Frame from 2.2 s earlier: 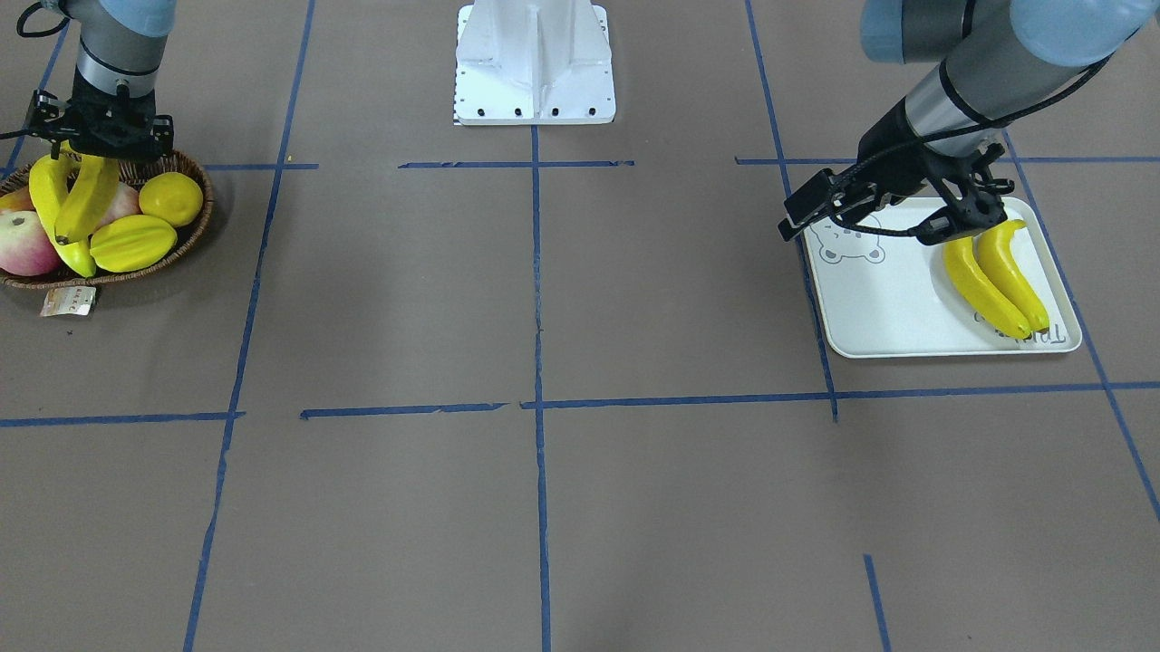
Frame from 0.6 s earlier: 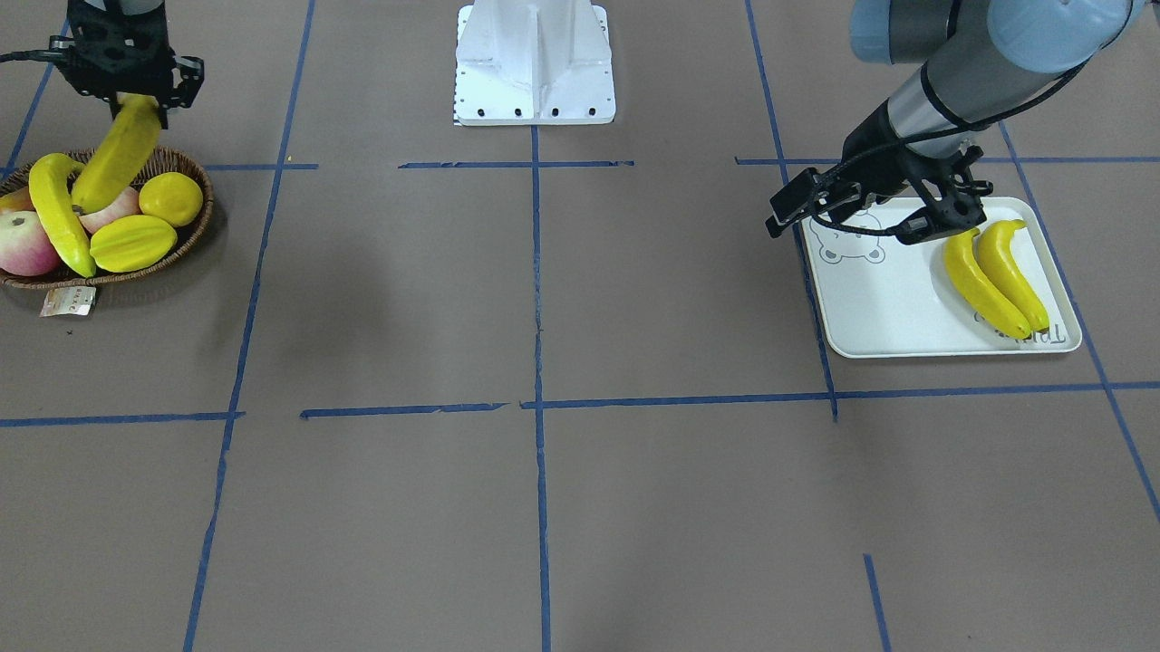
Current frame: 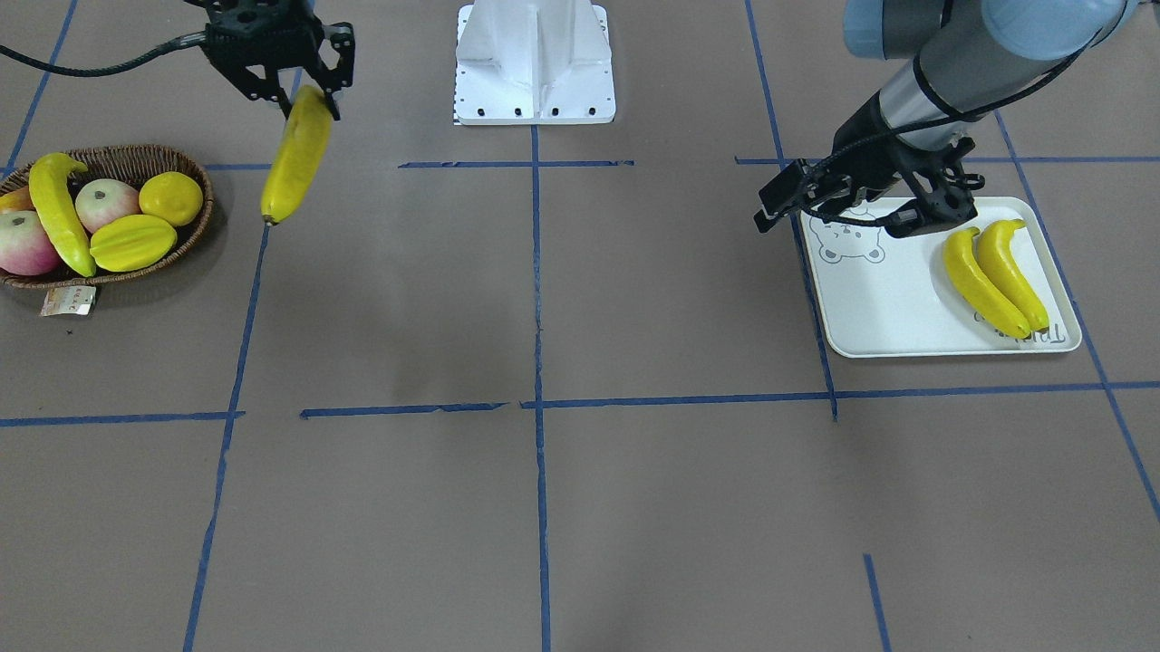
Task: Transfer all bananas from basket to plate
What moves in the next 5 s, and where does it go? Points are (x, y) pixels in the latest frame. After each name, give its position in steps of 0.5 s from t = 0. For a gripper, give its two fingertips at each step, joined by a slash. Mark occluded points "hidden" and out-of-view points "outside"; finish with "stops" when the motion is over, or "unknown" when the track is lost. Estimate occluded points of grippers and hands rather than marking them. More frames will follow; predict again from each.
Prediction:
darker yellow banana: (299, 156) (397, 162) (496, 169) (536, 156) (555, 139) (555, 138) (556, 136) (564, 143) (574, 152) (671, 206) (808, 258)
robot's left gripper: (820, 218)/(761, 225) (804, 218)/(745, 218) (757, 227)/(703, 210) (680, 221)/(634, 195) (602, 189)/(561, 162) (584, 170)/(545, 143) (566, 153)/(531, 128) (556, 150)/(539, 138) (560, 156)/(546, 147) (649, 224)/(637, 219) (819, 284)/(806, 283)
robot's right gripper: (336, 118)/(298, 124) (477, 154)/(444, 167) (544, 131)/(515, 149) (579, 99)/(554, 123) (592, 83)/(568, 110) (594, 81)/(570, 107) (594, 79)/(570, 106) (592, 75)/(567, 104) (588, 54)/(539, 111) (520, 76)/(469, 123) (355, 176)/(296, 196)

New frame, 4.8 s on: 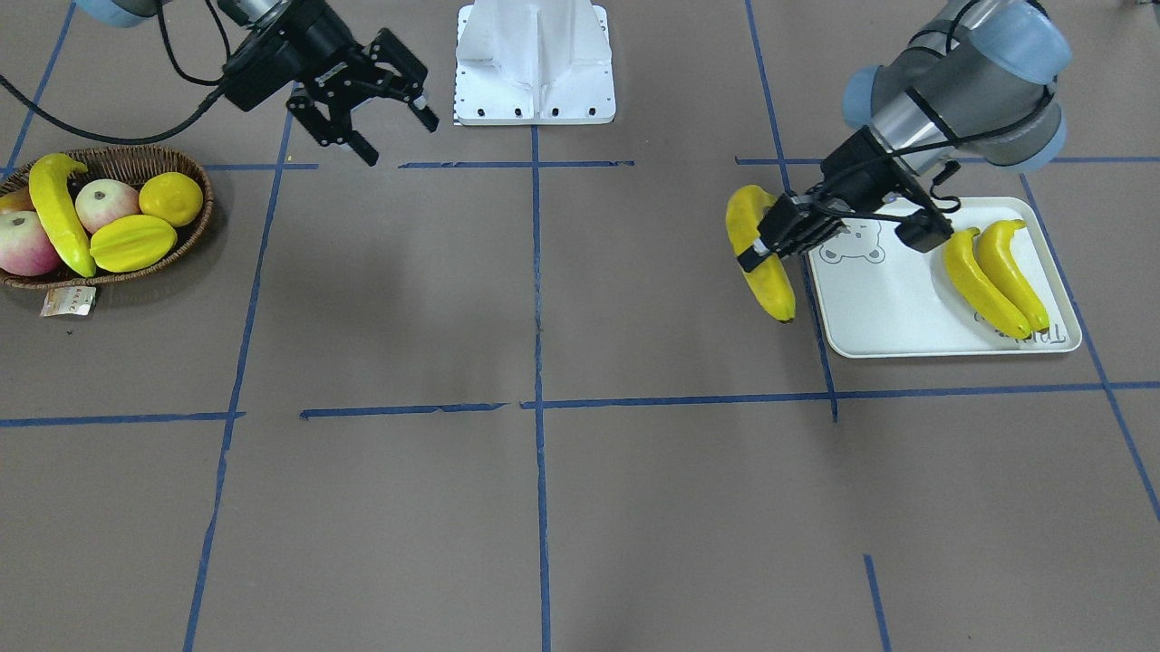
darker yellow banana: (758, 252) (867, 265) (912, 274) (914, 280) (915, 287) stops
robot's left gripper: (747, 266)/(736, 264) (877, 288)/(864, 289) (931, 285)/(918, 289) (944, 285)/(923, 291) (929, 263)/(890, 269) (887, 232)/(843, 235) (876, 227)/(831, 230) stops
robot's right gripper: (437, 130)/(382, 162) (292, 201)/(229, 213) (258, 206)/(194, 213) (248, 207)/(185, 214) (202, 210)/(134, 216) (126, 184)/(58, 194) (70, 176)/(8, 189) (67, 174)/(7, 188) (73, 172)/(15, 187) (84, 170)/(28, 186) (77, 175)/(53, 182)

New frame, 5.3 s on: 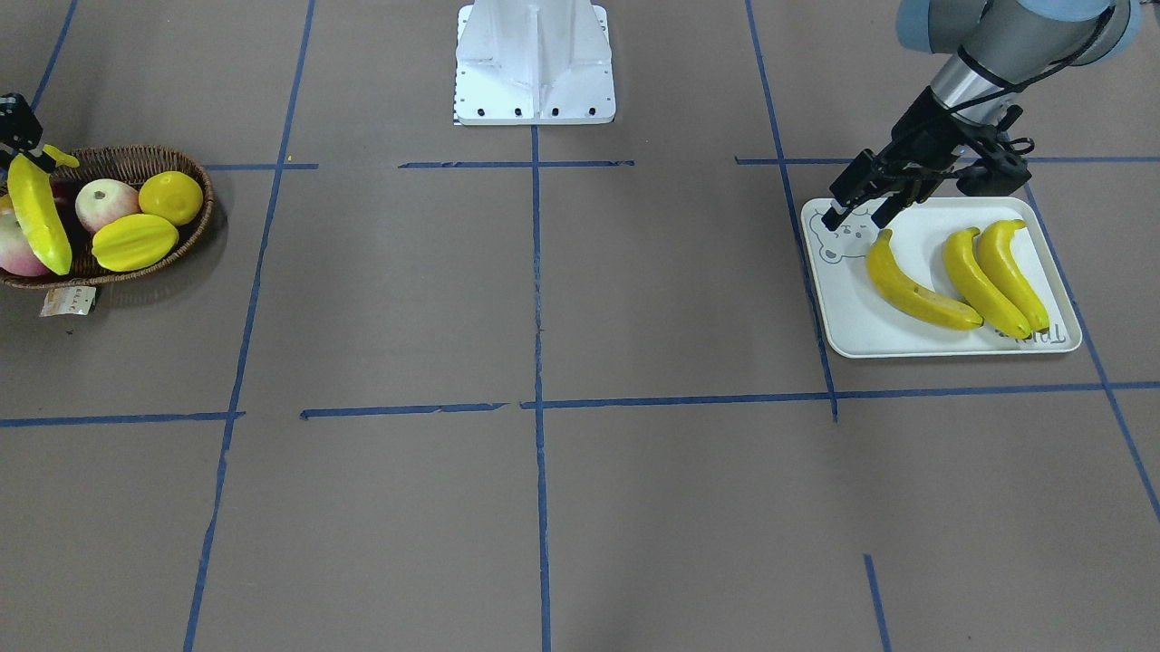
bright yellow banana: (38, 210) (15, 191) (96, 221) (248, 284) (340, 270) (426, 248) (512, 227) (533, 221) (538, 218) (541, 216) (589, 237)
robot's left gripper: (873, 225)/(828, 227) (870, 225)/(825, 226) (823, 231)/(776, 227) (718, 233)/(669, 224) (639, 213)/(588, 199) (598, 230)/(546, 217) (572, 231)/(521, 218) (548, 220)/(500, 208) (533, 221)/(505, 215) (532, 223)/(511, 219) (554, 236)/(533, 233)
robot's right gripper: (56, 168)/(33, 175) outside (47, 221)/(25, 233) (254, 238)/(232, 249) (426, 220)/(403, 232) (514, 192)/(491, 205) (535, 180)/(512, 193) (541, 175)/(518, 189) (543, 170)/(520, 184) (547, 149)/(504, 177) (532, 130)/(475, 169)

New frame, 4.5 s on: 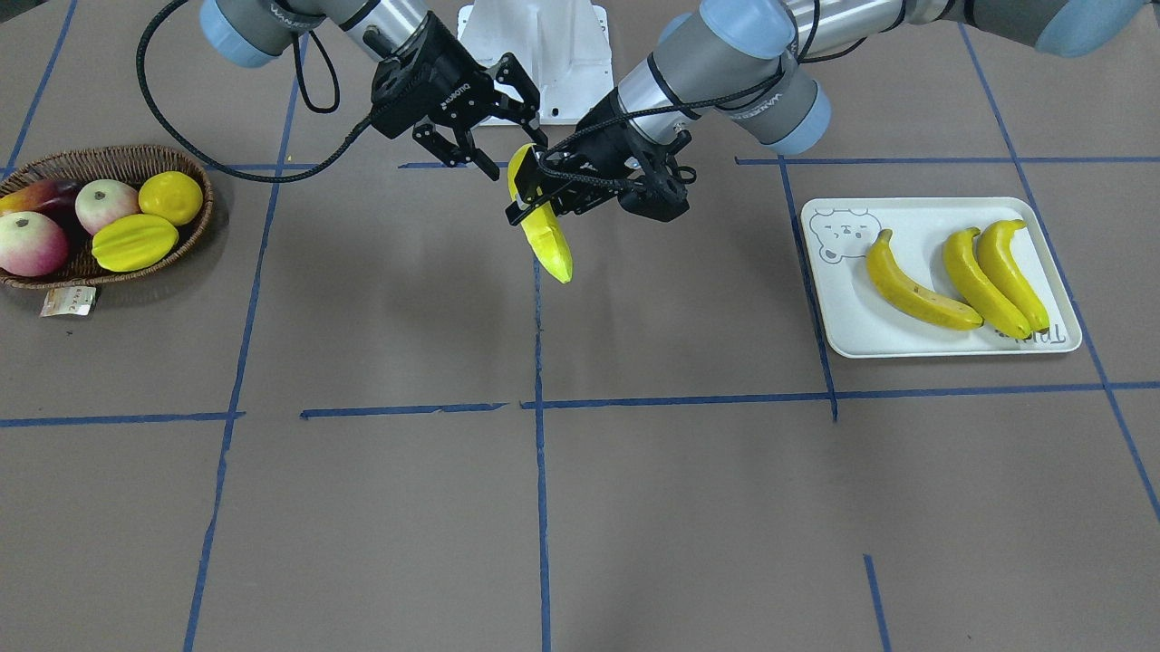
bright yellow banana: (540, 216) (588, 236) (687, 251) (801, 261) (839, 273) (862, 282) stops
robot's left gripper: (532, 223)/(511, 219) (552, 235)/(532, 232) (686, 261)/(665, 262) (801, 267)/(779, 271) (842, 278)/(821, 285) (862, 290)/(841, 298) (904, 278)/(849, 294) (988, 268)/(924, 276) (1134, 253)/(1061, 253) outside/(1139, 235) outside/(1141, 222)
robot's right gripper: (547, 150)/(505, 177) (533, 131)/(476, 169) (475, 137)/(415, 170) (450, 149)/(389, 179) (451, 150)/(389, 180) (452, 149)/(390, 179) (413, 170)/(348, 195) (287, 224)/(205, 239) (24, 274)/outside outside outside

